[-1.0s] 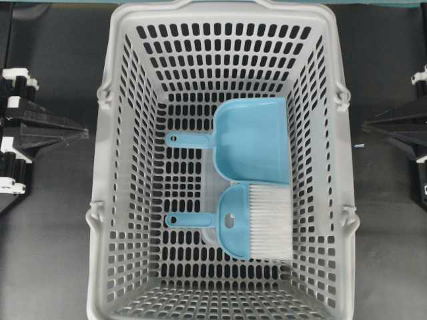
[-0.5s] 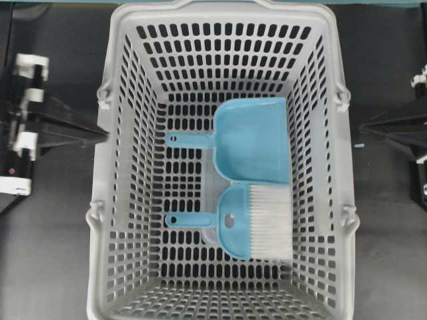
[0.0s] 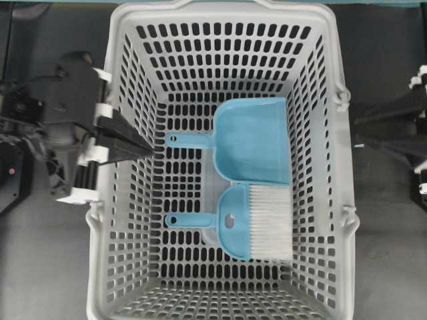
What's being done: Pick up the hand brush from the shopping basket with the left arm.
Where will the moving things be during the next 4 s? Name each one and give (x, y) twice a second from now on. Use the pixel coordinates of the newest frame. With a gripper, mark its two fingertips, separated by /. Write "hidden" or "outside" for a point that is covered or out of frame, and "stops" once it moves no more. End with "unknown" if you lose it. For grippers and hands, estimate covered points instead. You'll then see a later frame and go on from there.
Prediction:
robot's left gripper: (155, 151)/(154, 158) (181, 156)/(179, 208) (192, 182)/(188, 231) (192, 192)/(190, 239) (192, 197)/(189, 242) (194, 198)/(191, 243) (196, 214)/(194, 229) (194, 214)/(193, 229) (200, 216)/(198, 233)
robot's right gripper: (369, 149)/(368, 118) (370, 162)/(367, 104) (371, 161)/(368, 104) (371, 161)/(368, 103) (371, 161)/(368, 103) (371, 161)/(368, 104) (370, 161)/(367, 105) stops

